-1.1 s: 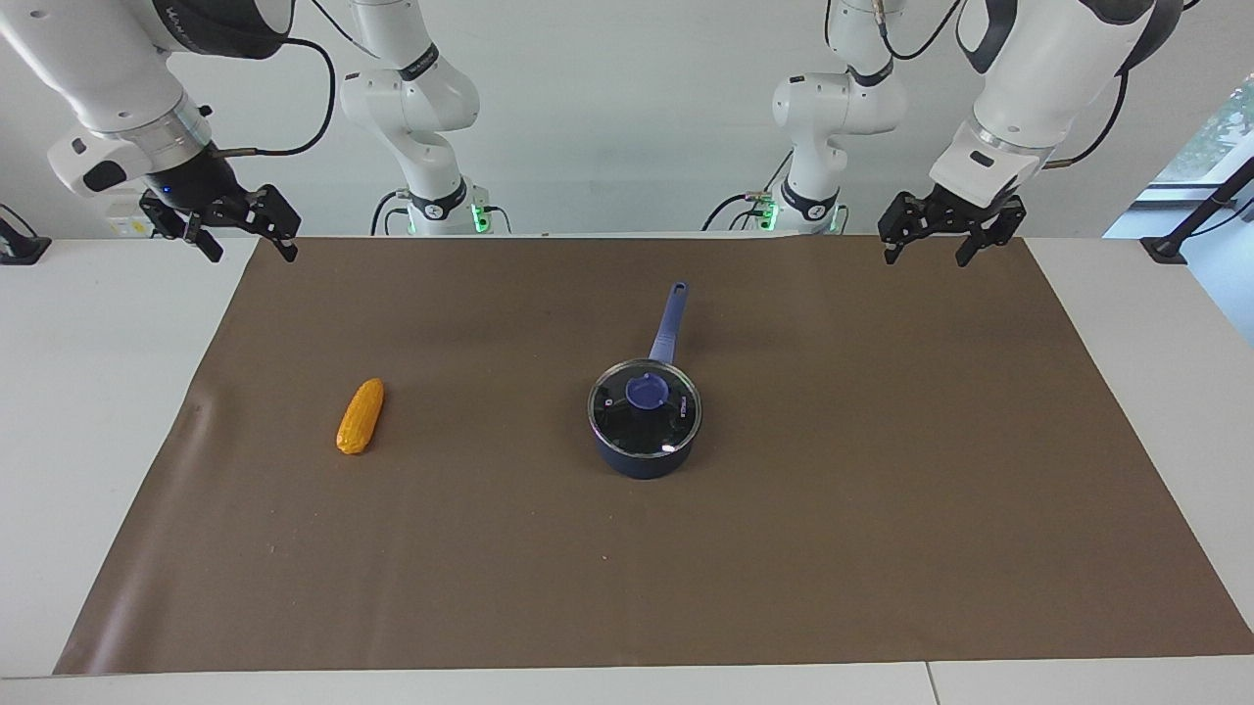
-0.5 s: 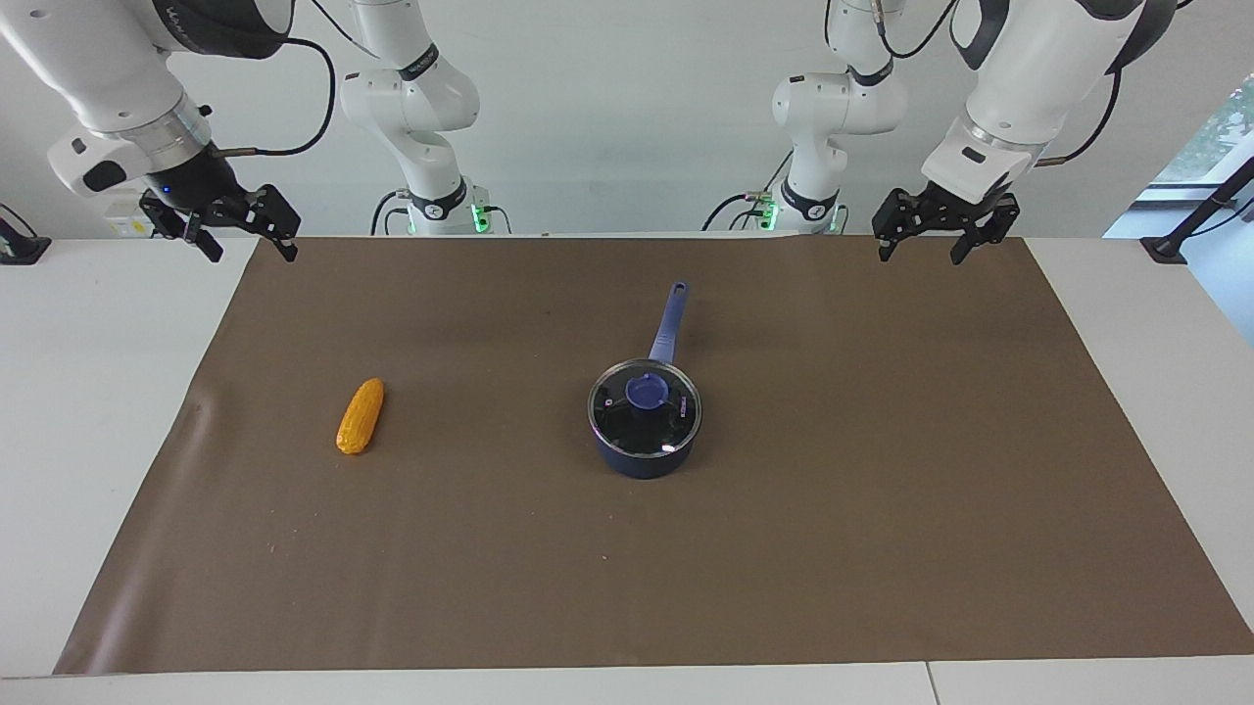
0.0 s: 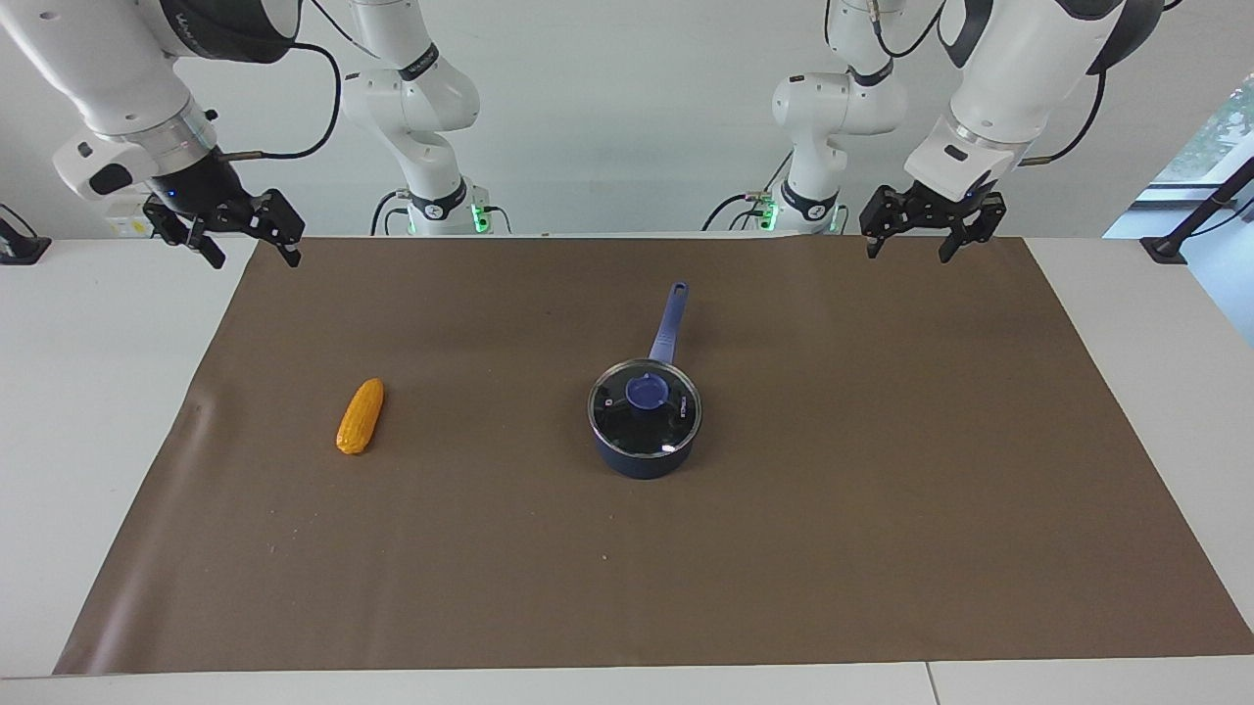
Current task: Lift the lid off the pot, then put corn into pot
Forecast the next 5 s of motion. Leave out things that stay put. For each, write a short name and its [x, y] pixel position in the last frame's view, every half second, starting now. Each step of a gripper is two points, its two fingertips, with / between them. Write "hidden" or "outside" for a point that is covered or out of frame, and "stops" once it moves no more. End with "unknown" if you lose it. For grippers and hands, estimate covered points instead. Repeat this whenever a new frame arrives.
yellow corn cob: [361, 415] [361, 415] [361, 415] [361, 415] [361, 415] [361, 405] [350, 370] [349, 343] [361, 347] stops
robot's left gripper: [874, 253]/[941, 256] [771, 250]/[837, 254] [659, 304]/[722, 306] [619, 379]/[677, 367] [616, 398]/[671, 379] [619, 410]/[669, 385] [620, 412]/[668, 384] [617, 402]/[664, 375] [616, 405]/[660, 379] [619, 405]/[659, 381] [626, 404]/[658, 384]
robot's right gripper: [223, 267]/[294, 265] [284, 352]/[350, 348] [318, 429]/[376, 428] [339, 430]/[392, 429] [348, 425]/[387, 424] [356, 421]/[379, 419] [350, 375]/[376, 371] [342, 343]/[370, 341] [354, 348]/[381, 345] stops

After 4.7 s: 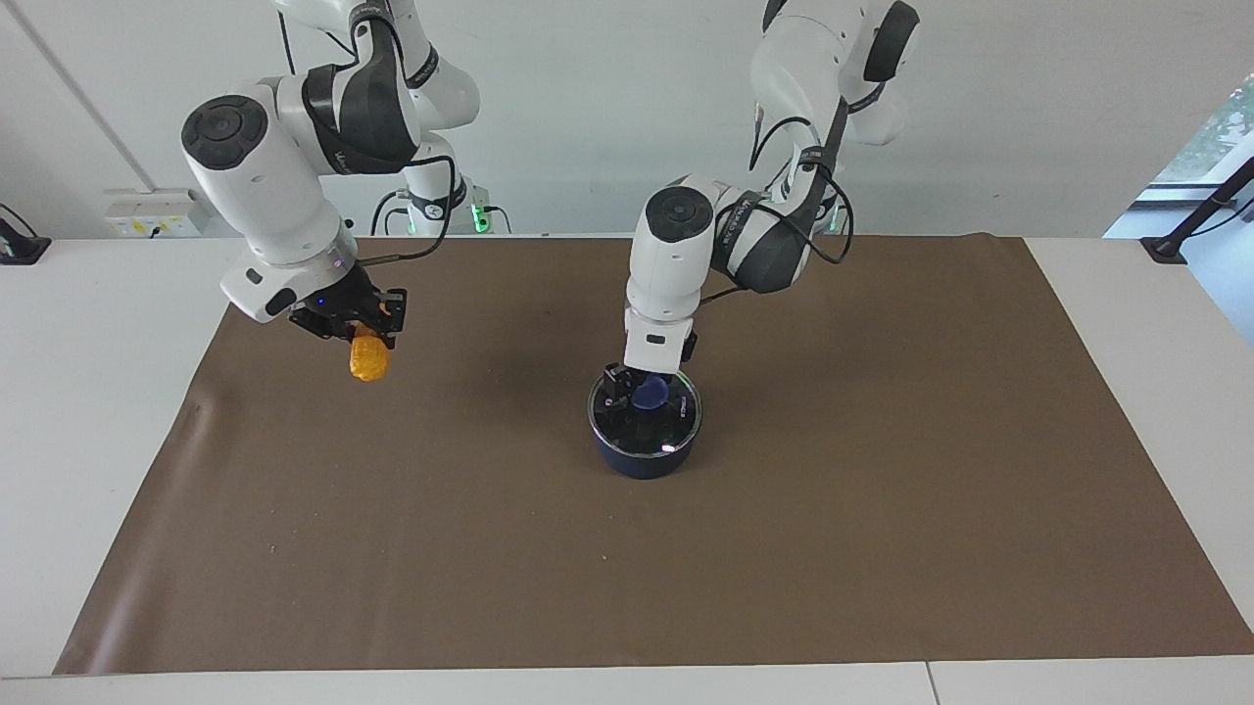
yellow corn cob: [368, 347] [370, 347] [387, 350] [463, 368] [560, 392] [650, 416] [648, 421] stops
glass lid with blue knob: [645, 405] [648, 402] [667, 392] [750, 370] [856, 393] [955, 415] [943, 416] [933, 417] stops
robot's left gripper: [623, 405]/[660, 382] [626, 404]/[658, 384] [634, 384]/[667, 365] [737, 356]/[775, 340] [938, 375]/[981, 372] [943, 402]/[979, 399] [924, 405]/[958, 400] [925, 403]/[974, 397] [926, 388]/[982, 380] [910, 298]/[972, 292] [898, 278]/[959, 272]
robot's right gripper: [361, 347]/[389, 345] [363, 347]/[390, 344] [363, 348]/[391, 345] [457, 371]/[484, 369] [598, 403]/[623, 402] [640, 421]/[664, 419] [634, 421]/[661, 420] [575, 407]/[637, 408] [372, 352]/[444, 355] [236, 262]/[308, 265] [242, 251]/[314, 252]

